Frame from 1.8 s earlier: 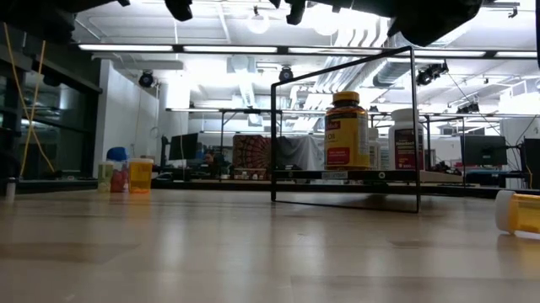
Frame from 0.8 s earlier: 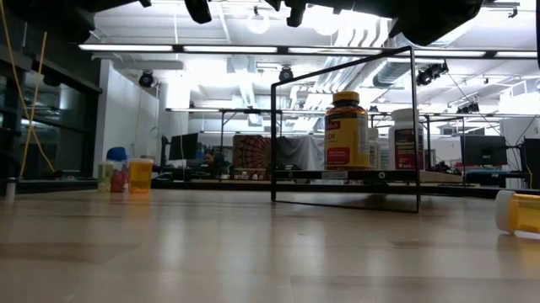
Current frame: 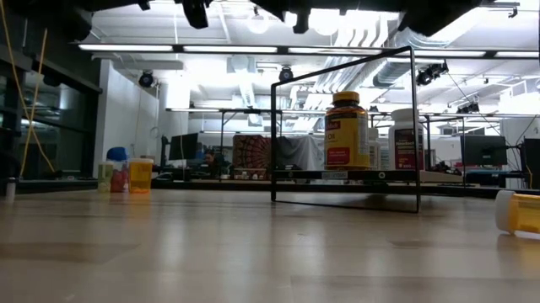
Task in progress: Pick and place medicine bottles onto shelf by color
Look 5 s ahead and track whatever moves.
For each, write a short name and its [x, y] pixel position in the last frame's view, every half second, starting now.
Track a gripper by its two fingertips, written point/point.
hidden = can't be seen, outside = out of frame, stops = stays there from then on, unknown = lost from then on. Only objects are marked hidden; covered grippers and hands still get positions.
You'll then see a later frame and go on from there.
small red pill bottle: hidden hidden hidden [225, 14] [239, 63] [267, 120] [280, 133] [294, 142] [312, 131] [328, 122] [335, 120]
yellow fish oil bottle: [347, 131] [347, 131] [347, 131] [347, 131] [347, 131] [347, 131] [347, 131] [347, 131] [348, 131] [351, 130] [361, 126]
robot's left gripper: outside outside [253, 2]/outside [251, 9]/[249, 0] [253, 62]/[257, 60] [280, 114]/[282, 111] [288, 123]/[291, 120] [299, 137]/[304, 136] [318, 122]/[323, 121] [335, 115]/[339, 112] [345, 108]/[346, 105]
robot's right gripper: outside outside/[251, 9] outside outside outside outside outside stops

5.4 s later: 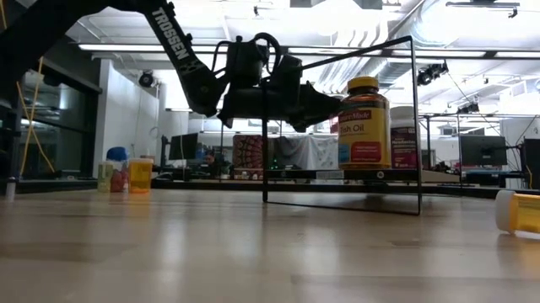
small red pill bottle: [336, 120] [339, 140] [342, 145] [344, 151] stops
robot's left gripper: [346, 109]/[347, 106] [350, 131]/[351, 129] [361, 148]/[362, 146] [357, 153]/[359, 151] [355, 153]/[358, 149] [355, 150]/[358, 145] [352, 149]/[353, 142] [354, 150]/[354, 143] [354, 143]/[356, 137] [351, 144]/[353, 138] [335, 142]/[336, 136]

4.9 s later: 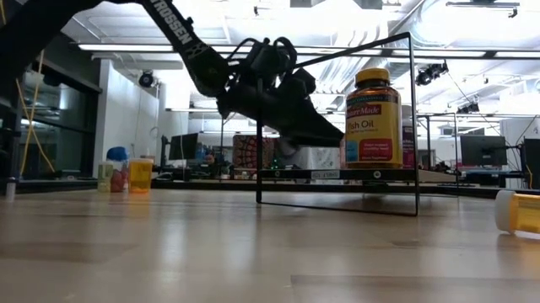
small red pill bottle: [347, 154] [342, 154] [336, 153] stops
black metal-frame shelf: [356, 130] [351, 129] [346, 129] stops
yellow fish oil bottle: [373, 119] [367, 119] [362, 119] stops
robot's left gripper: [339, 143]/[340, 137] [306, 124]/[308, 119] [259, 34]/[262, 27] [206, 51]/[207, 42] [190, 59]/[190, 52] [183, 89]/[188, 83] [151, 128]/[168, 130] [149, 143]/[165, 148] [141, 151]/[160, 152] [142, 157]/[160, 159] [138, 163]/[156, 164]

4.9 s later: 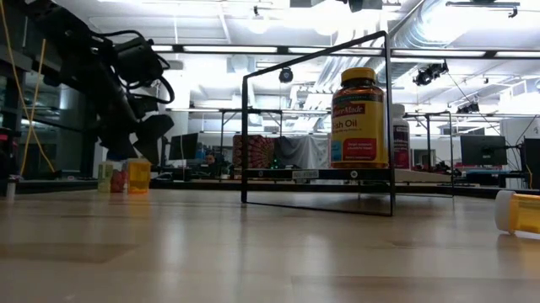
small red pill bottle: [334, 153] [334, 153] [334, 153] [334, 153] [334, 153] [335, 153] [340, 152] [354, 152] stops
orange pill bottle: [138, 176] [139, 176] [143, 174] [163, 165] [197, 141] [246, 120] [291, 118] [298, 118] [297, 75] [321, 117] [330, 134]
black metal-frame shelf: [343, 129] [343, 129] [343, 129] [343, 129] [343, 129] [345, 128] [350, 129] [363, 133] stops
yellow fish oil bottle: [359, 119] [359, 119] [359, 119] [359, 119] [359, 119] [361, 118] [366, 119] [379, 122] stops
white bottle with magenta label: [391, 137] [391, 137] [391, 137] [391, 137] [391, 137] [392, 137] [395, 137] [406, 139] stops
robot's left gripper: [138, 162]/[156, 163] [134, 166]/[151, 168] [137, 166]/[153, 167] [150, 162]/[163, 161] [197, 128]/[207, 123] [250, 116]/[258, 113] [295, 110]/[298, 108] [297, 109]/[302, 106] [293, 67]/[299, 62] [315, 107]/[322, 105] [327, 123]/[333, 122]

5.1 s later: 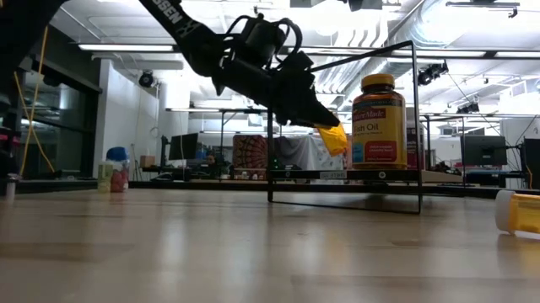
orange pill bottle: [332, 137] [336, 140] [325, 143] [314, 144] [312, 144] [313, 146] [304, 137] [305, 132] [306, 137] [310, 142] [315, 146]
black metal-frame shelf: [363, 133] [359, 128] [356, 127] [349, 126] [348, 126] [348, 126] [338, 113] [339, 108] [339, 112] [343, 119] [348, 125]
yellow fish oil bottle: [379, 122] [377, 117] [376, 116] [368, 116] [366, 116] [366, 116] [356, 105] [358, 99] [360, 104] [365, 109] [371, 114]
white bottle with magenta label: [406, 139] [402, 137] [400, 136] [395, 136] [393, 136] [393, 136] [388, 132] [389, 130] [390, 132] [392, 134] [394, 136]
robot's left gripper: [329, 125]/[335, 123] [337, 128]/[340, 126] [326, 139]/[327, 137] [312, 133]/[312, 133] [313, 133]/[313, 133] [313, 133]/[313, 133] [302, 126]/[302, 124] [305, 121]/[306, 118] [303, 130]/[305, 127] [311, 135]/[315, 131] [317, 138]/[322, 135]

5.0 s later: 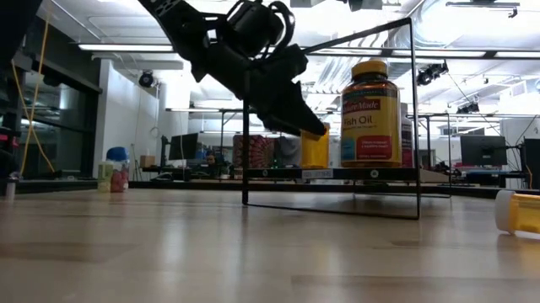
orange pill bottle: [315, 146] [314, 147] [315, 147] [315, 147] [315, 147] [315, 147] [315, 147] [316, 145] [312, 144] [301, 146] [301, 146]
black metal-frame shelf: [348, 125] [348, 125] [348, 125] [348, 125] [348, 125] [348, 125] [346, 125] [340, 125] [335, 125] stops
yellow fish oil bottle: [371, 114] [371, 114] [371, 114] [371, 114] [371, 114] [371, 114] [369, 114] [363, 114] [354, 114] [344, 115] [344, 115]
white bottle with magenta label: [394, 136] [394, 136] [394, 136] [394, 136] [394, 136] [394, 136] [393, 136] [390, 135] [386, 135] [380, 136] [380, 136]
robot's left gripper: [317, 138]/[322, 135] [321, 129]/[328, 124] [328, 117]/[336, 110] [309, 104]/[320, 102] [284, 125]/[289, 122] [301, 145]/[301, 145] [311, 142]/[311, 142] [313, 142]/[313, 142] [277, 75]/[277, 75] [217, 47]/[217, 47] [184, 79]/[185, 79]

